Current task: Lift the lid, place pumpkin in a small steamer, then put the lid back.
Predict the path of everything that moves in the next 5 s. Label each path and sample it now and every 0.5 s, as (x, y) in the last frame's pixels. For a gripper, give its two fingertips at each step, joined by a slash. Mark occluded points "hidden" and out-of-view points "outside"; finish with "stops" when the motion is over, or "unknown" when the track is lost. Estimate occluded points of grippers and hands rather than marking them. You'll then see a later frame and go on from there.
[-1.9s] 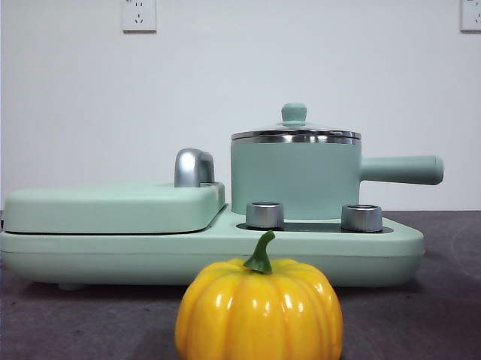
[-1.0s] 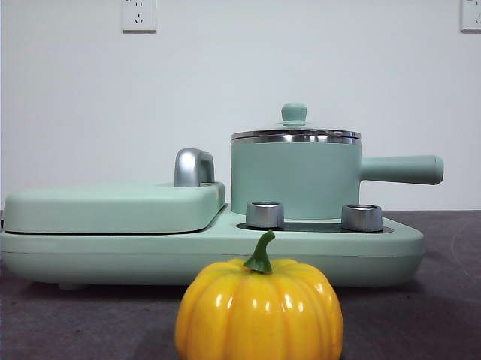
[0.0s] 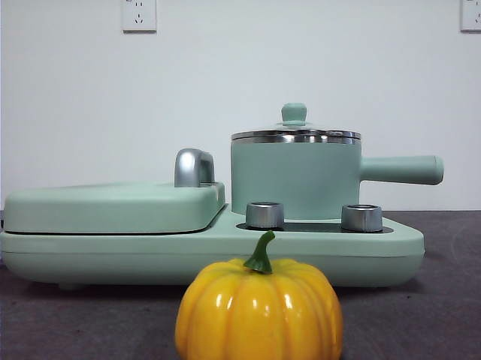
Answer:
glass lid with green knob: (295, 125) (295, 125) (295, 125) (295, 125) (295, 125) (295, 125) (295, 125) (295, 125) (297, 125) (297, 123) (275, 70)
left gripper: outside outside outside (186, 16)/(232, 0) (228, 46)/(277, 19) (270, 89)/(322, 64) (280, 114)/(332, 100) (284, 122)/(324, 114) (288, 122)/(313, 118) (289, 118)/(312, 115) (266, 59)/(290, 52)

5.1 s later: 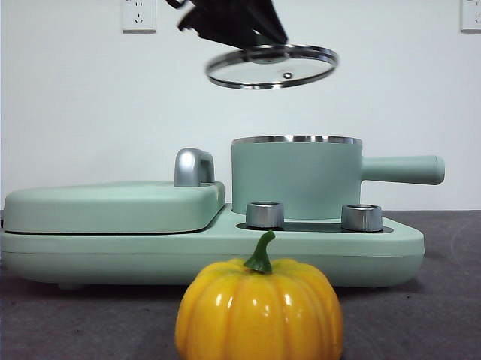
glass lid with green knob: (271, 63) (215, 53) (179, 32) (156, 21) (145, 22) (142, 22) (142, 24) (132, 26) (127, 27) stops
orange pumpkin: (259, 309) (259, 309) (259, 309) (259, 309) (259, 309) (259, 309) (273, 308) (278, 140) (285, 88) (290, 134) (291, 169)
left gripper: (262, 50)/(286, 43) (207, 35)/(233, 29) (173, 13)/(200, 8) (150, 0)/(177, 0) (140, 0)/(166, 0) (138, 0)/(165, 0) (138, 0)/(165, 0) (127, 3)/(154, 0) (122, 4)/(149, 0) stops
right gripper: outside outside (359, 16)/(423, 48) (255, 110)/(347, 157) (204, 249)/(322, 251) (175, 320)/(306, 290) (202, 356)/(318, 316) (225, 163)/(316, 160) (246, 99)/(318, 104) (257, 143)/(320, 145) (261, 179)/(320, 181)

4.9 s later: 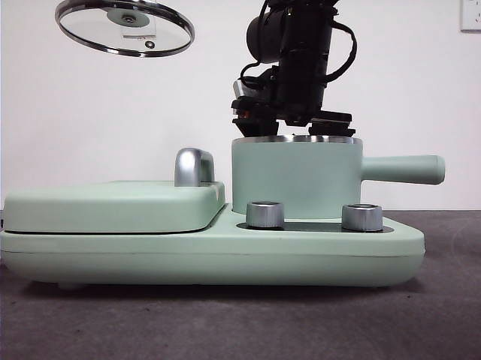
glass lid with green knob: (125, 27) (125, 27) (125, 27) (130, 28) (158, 36) (211, 48) (276, 72) (290, 99) (297, 114) (295, 117) (297, 124)
left gripper: (120, 4)/(147, 0) (120, 4)/(147, 0) (120, 4)/(147, 0) (125, 5)/(151, 0) (152, 14)/(178, 9) (203, 28)/(228, 22) (267, 59)/(291, 52) (283, 88)/(306, 84) (290, 104)/(313, 101) (288, 108)/(310, 105) (289, 120)/(310, 117)
right gripper: (261, 178)/(319, 180) (262, 180)/(320, 182) (265, 133)/(324, 138) outside outside outside outside outside outside outside outside

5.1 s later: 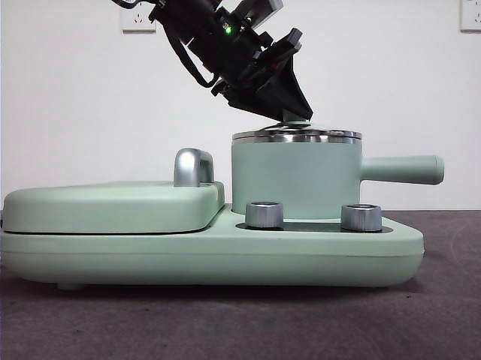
left gripper: (289, 121)/(310, 119) (289, 121)/(310, 119) (278, 104)/(319, 87) (258, 43)/(311, 6) outside outside outside outside outside outside outside

